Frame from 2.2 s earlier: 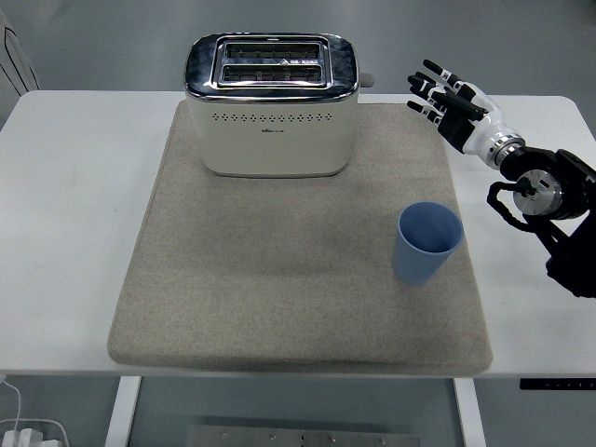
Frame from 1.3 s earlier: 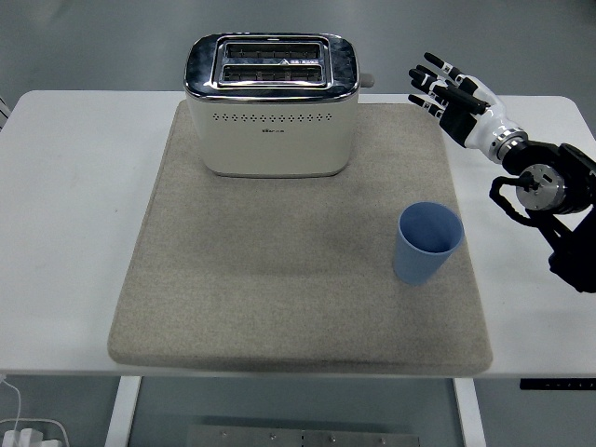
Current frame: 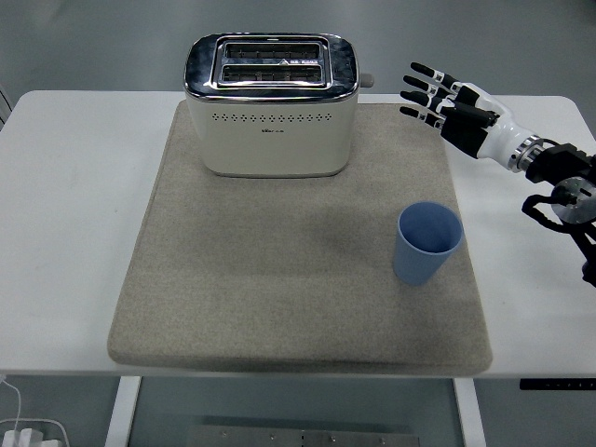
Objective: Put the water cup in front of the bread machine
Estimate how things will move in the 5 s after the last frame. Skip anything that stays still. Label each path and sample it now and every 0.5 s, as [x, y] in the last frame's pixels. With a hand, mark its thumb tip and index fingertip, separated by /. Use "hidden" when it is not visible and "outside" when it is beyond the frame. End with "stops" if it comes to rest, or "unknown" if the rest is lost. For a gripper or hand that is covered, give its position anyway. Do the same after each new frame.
black and white robot hand: [412, 96]/[412, 65] [461, 121]/[457, 87] [503, 152]/[499, 118] [523, 163]/[519, 128] [539, 155]/[536, 121] [586, 134]/[585, 98] [594, 115]/[594, 85] [578, 106]/[576, 71] [561, 106]/[555, 61] [566, 103]/[561, 59] outside

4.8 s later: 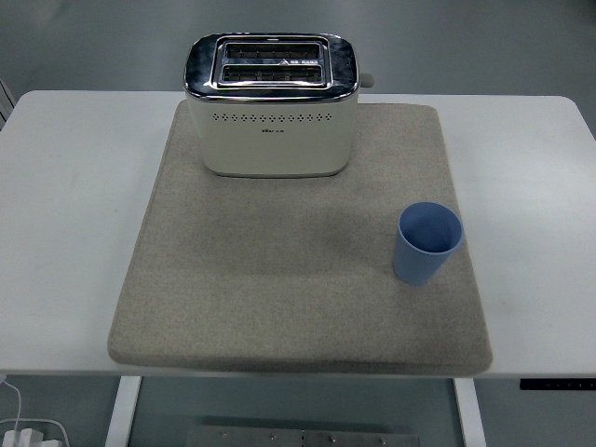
black and white robot hand: outside outside outside outside outside [594, 129]/[594, 93] outside outside outside [577, 57]/[594, 5] [545, 103]/[554, 46]

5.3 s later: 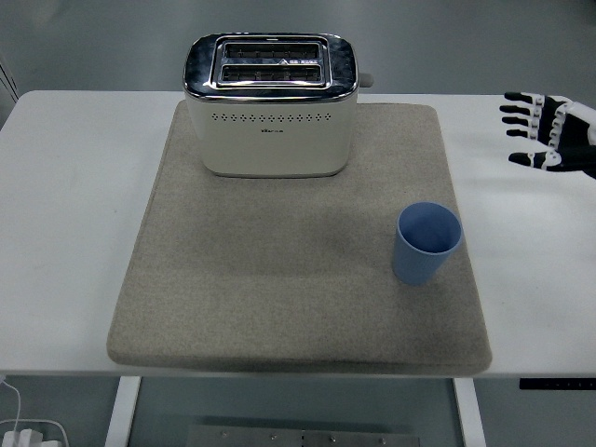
blue plastic cup: [426, 243] [426, 243] [426, 243] [413, 239] [420, 242] [424, 244] [424, 244] [423, 244] [423, 243] [423, 239] [381, 216]
black and white robot hand: [508, 157]/[505, 95] [484, 237]/[469, 175] [468, 259]/[447, 198] [438, 245]/[418, 183] [440, 257]/[421, 195] [449, 264]/[428, 202] [443, 264]/[421, 201] [431, 262]/[409, 199] [423, 260]/[401, 198] [423, 253]/[400, 195] [380, 229]/[358, 171]

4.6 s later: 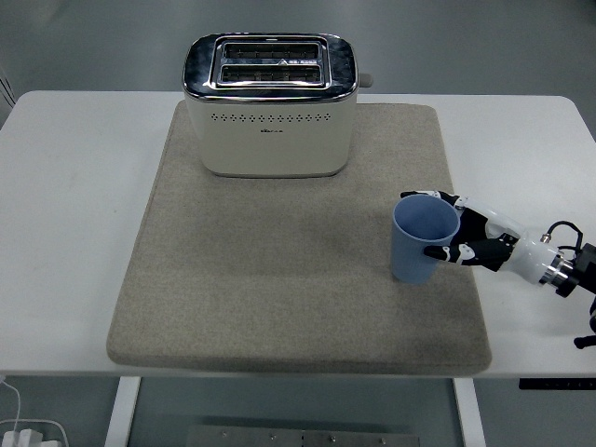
blue plastic cup: [424, 238] [374, 212] [303, 193] [275, 205] [253, 214] [258, 210] [267, 213] stops
black and white robot hand: [424, 250]/[400, 194] [373, 225]/[351, 167] [299, 213]/[283, 147] [267, 228]/[256, 163] [242, 238]/[237, 174] [249, 228]/[246, 161] [280, 207]/[274, 137] [353, 195]/[338, 128] [411, 120]/[415, 65] [420, 76]/[436, 41] [406, 65]/[427, 41]

